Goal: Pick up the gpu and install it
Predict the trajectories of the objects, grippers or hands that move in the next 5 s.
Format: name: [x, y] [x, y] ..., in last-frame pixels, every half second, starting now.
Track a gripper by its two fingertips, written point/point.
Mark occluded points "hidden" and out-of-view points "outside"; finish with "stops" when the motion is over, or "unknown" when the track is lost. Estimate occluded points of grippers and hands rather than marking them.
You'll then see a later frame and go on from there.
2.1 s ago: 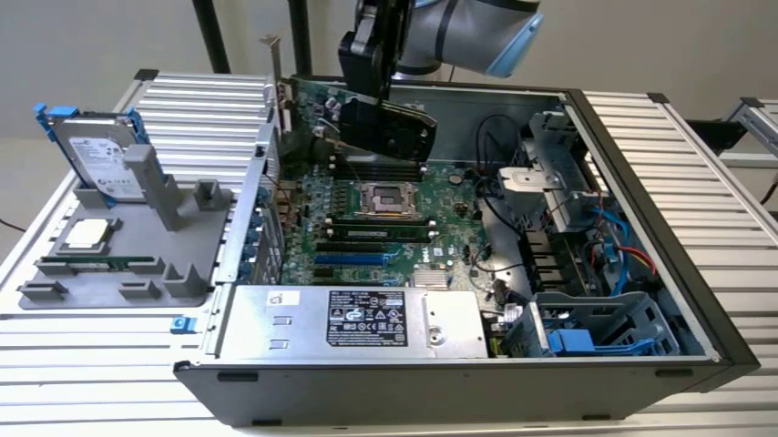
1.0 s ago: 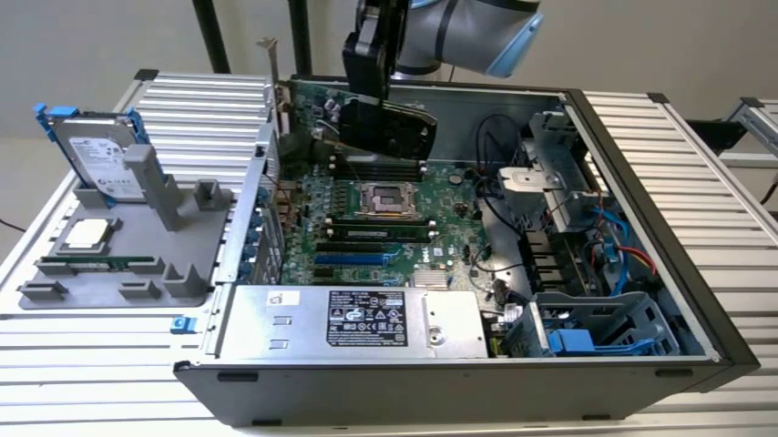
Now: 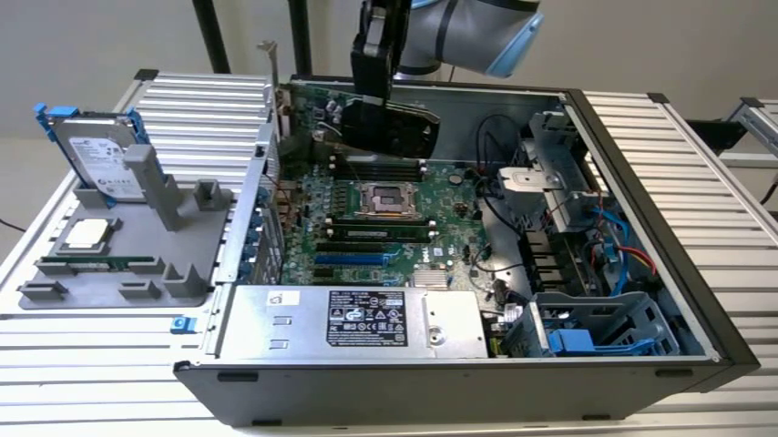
black robot gripper: [377, 119]/[379, 114] [378, 120]/[381, 115] [380, 120]/[382, 116] [381, 121]/[383, 116] [383, 122]/[384, 117] [384, 122]/[384, 117] [385, 123]/[385, 118] [386, 123]/[386, 118] [388, 124]/[388, 119] stops

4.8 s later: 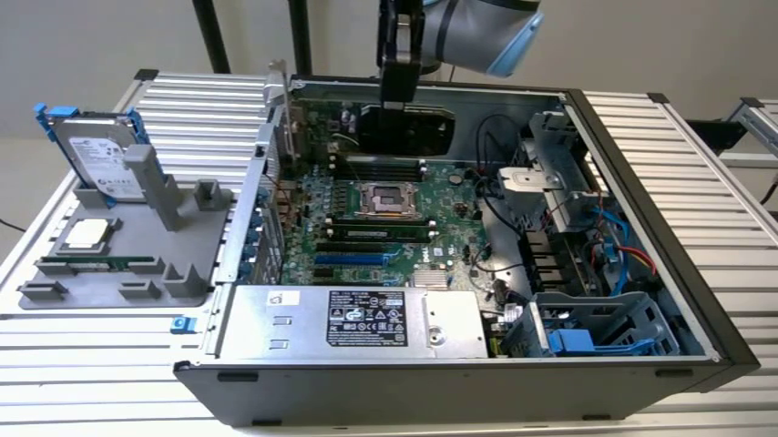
black robot gripper: [391, 126]/[391, 121] [391, 127]/[391, 122] [391, 128]/[391, 124] [391, 130]/[391, 125] [391, 131]/[391, 126] [391, 132]/[391, 127] [391, 134]/[391, 129] [391, 136]/[391, 131] stops

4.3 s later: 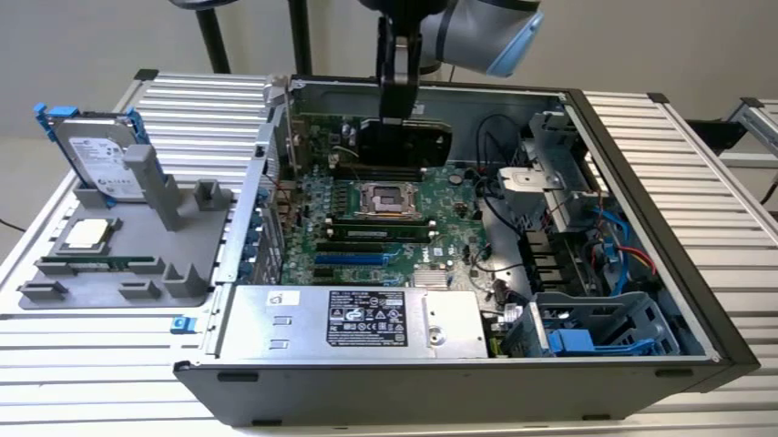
graphics card with black cooler: [371, 140] [371, 141] [371, 143] [371, 145] [371, 146] [371, 148] [371, 149] stops
black robot gripper: [390, 140]/[390, 135] [390, 141]/[390, 136] [390, 143]/[390, 138] [390, 145]/[390, 140] [390, 146]/[390, 141] [390, 148]/[390, 143] [390, 149]/[390, 144] stops

